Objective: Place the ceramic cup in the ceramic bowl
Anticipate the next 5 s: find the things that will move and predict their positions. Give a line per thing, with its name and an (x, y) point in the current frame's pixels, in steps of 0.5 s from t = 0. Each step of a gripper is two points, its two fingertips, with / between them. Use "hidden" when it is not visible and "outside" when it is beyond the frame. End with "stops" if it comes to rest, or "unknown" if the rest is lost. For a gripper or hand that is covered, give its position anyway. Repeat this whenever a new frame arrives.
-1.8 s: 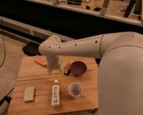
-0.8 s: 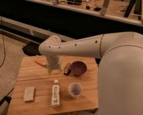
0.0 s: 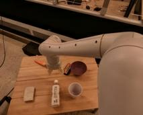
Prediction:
robot's right gripper: (50, 76)/(64, 74) (50, 76)/(64, 74) (50, 76)/(64, 74) (50, 76)/(64, 74) (50, 76)/(64, 74) (50, 76)/(64, 74) (50, 76)/(64, 74) (50, 76)/(64, 75) (53, 79)/(67, 78) (58, 86)/(73, 86) (59, 90)/(74, 90)

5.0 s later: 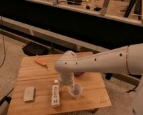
white cup: (75, 90) (75, 90) (74, 89) (74, 88) (74, 88) (74, 86) (74, 84) (75, 79) (77, 72) (79, 65) (80, 60)
robot's right gripper: (59, 90)/(74, 90) (61, 90)/(74, 89) (61, 87)/(72, 87) (66, 88)/(68, 88) (67, 88)/(68, 88) (67, 86)/(68, 86) (68, 83)/(69, 83) (70, 78)/(71, 78) (71, 69)/(72, 69) (74, 62)/(75, 62) (75, 58)/(76, 58)

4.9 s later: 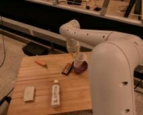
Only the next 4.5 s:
white cup: (80, 60) (81, 61) hidden hidden hidden hidden hidden hidden hidden (81, 64)
robot's right gripper: (75, 59)/(76, 58) (77, 59)/(77, 59) (76, 62)/(77, 62) (73, 66)/(80, 63) (69, 66)/(82, 61) (69, 66)/(82, 61) (67, 66)/(80, 59) (55, 68)/(70, 63) (53, 69)/(68, 64) (53, 69)/(68, 64)

